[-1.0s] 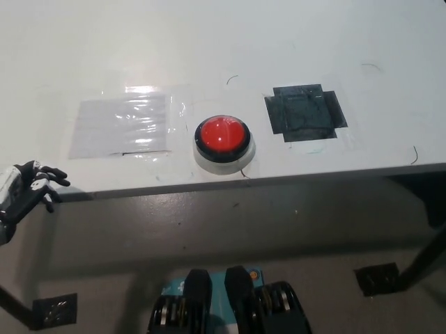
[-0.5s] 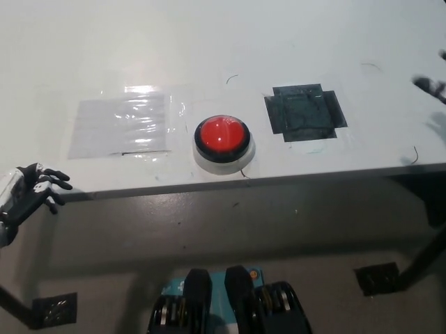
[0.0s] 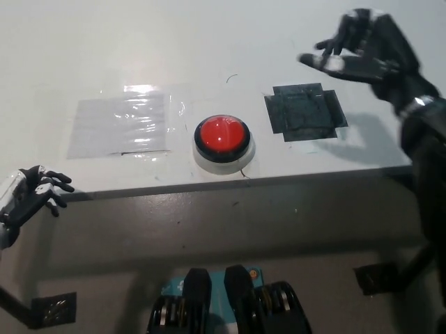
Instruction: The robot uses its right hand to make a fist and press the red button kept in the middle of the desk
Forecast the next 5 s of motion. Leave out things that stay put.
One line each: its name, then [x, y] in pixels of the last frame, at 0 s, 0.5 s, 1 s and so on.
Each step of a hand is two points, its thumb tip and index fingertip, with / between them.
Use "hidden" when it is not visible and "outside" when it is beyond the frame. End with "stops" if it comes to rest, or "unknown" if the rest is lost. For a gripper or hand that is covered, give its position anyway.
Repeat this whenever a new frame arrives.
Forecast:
left hand: [65, 206]/[73, 190] [69, 206]/[77, 189] [77, 197]/[86, 181] [79, 192]/[88, 176] [79, 183]/[88, 166] [78, 180]/[87, 164] [77, 184]/[87, 167] [75, 190]/[85, 173] [70, 194]/[81, 177] [66, 195]/[76, 177] [63, 199]/[73, 182]
right hand: [300, 58]/[322, 63] [214, 33]/[256, 28] [147, 79]/[174, 74] [178, 97]/[202, 92] [186, 118]/[206, 111] [186, 125]/[208, 118] [183, 123]/[209, 118] [180, 100]/[207, 93] [183, 50]/[203, 38] [253, 31]/[277, 23] [350, 51]/[376, 49]

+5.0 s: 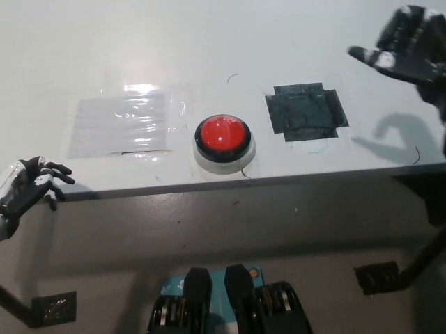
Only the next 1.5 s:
right hand: [350, 51]/[376, 49] [415, 107]/[427, 102] [438, 145]/[445, 139] outside

